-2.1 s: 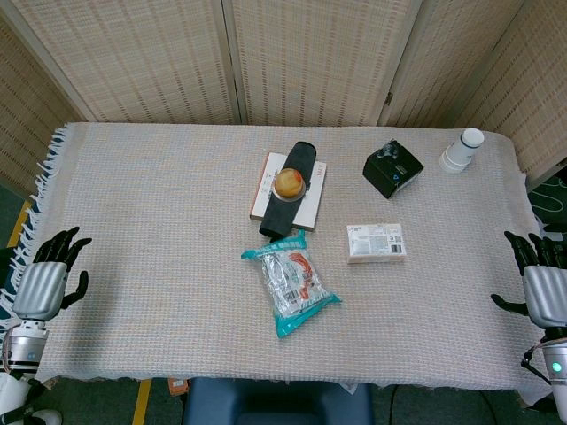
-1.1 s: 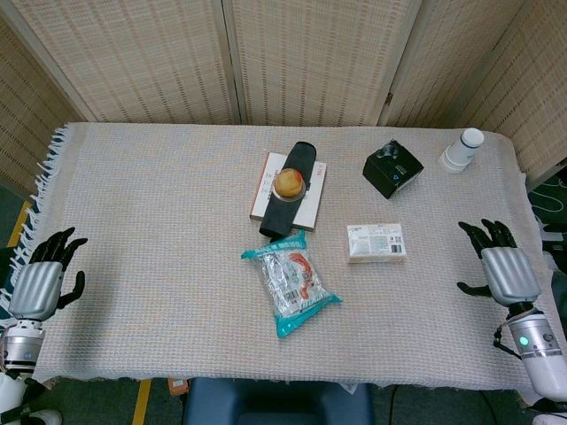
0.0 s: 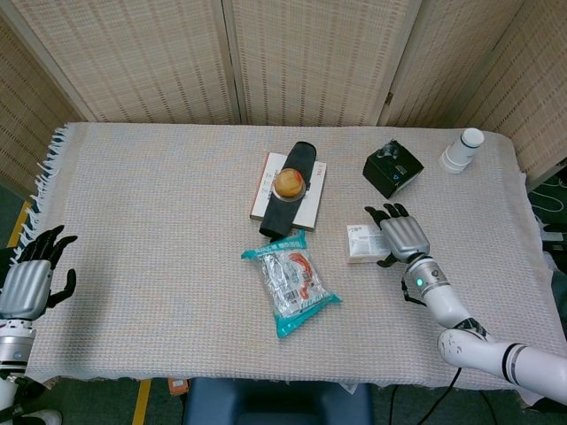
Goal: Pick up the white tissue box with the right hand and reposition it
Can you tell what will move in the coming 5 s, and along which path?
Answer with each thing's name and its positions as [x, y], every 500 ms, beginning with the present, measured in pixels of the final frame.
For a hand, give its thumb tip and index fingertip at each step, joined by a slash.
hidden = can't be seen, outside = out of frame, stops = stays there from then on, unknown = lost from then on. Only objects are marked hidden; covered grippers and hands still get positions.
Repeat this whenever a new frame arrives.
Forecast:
white and peach tissue pack: [376, 243] [376, 243] [376, 243] [376, 244] [372, 243] [372, 233] [376, 229] [368, 240] [371, 243] [374, 243] [377, 243]
right robot hand: [377, 263]/[365, 208] [368, 265]/[354, 212] [359, 265]/[346, 215] [358, 262]/[348, 222] [354, 258]/[350, 221] [360, 245]/[365, 206] [372, 237]/[382, 198] [366, 249]/[374, 210] [370, 254]/[375, 212] [373, 256]/[374, 210] [383, 255]/[385, 201]

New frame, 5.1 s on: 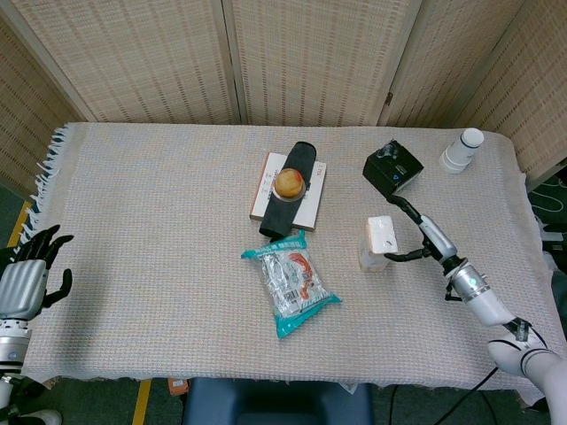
white and peach tissue pack: [377, 243] [377, 243] [377, 243] [377, 243] [377, 243] [377, 243] [377, 243] [378, 244] [366, 228] [352, 219] [345, 228]
right robot hand: [384, 255]/[387, 199] [388, 261]/[382, 199] [385, 260]/[367, 202] [377, 262]/[360, 205] [382, 260]/[368, 203] [379, 259]/[366, 211] [384, 259]/[370, 212] [382, 257]/[372, 217] [375, 241]/[376, 201] [369, 233]/[374, 193] [366, 241]/[368, 203]

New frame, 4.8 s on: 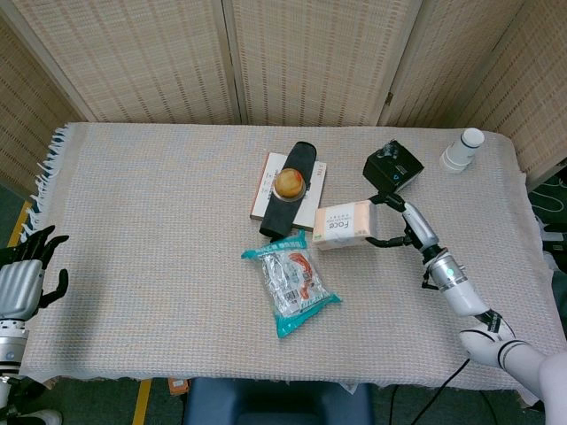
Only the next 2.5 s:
white and peach tissue pack: [345, 225] [346, 233] [353, 239] [361, 245] [366, 245] [366, 245]
right robot hand: [366, 238]/[369, 199] [365, 246]/[365, 208] [375, 252]/[373, 215] [384, 258]/[386, 224] [390, 269]/[385, 213] [440, 286]/[443, 226]

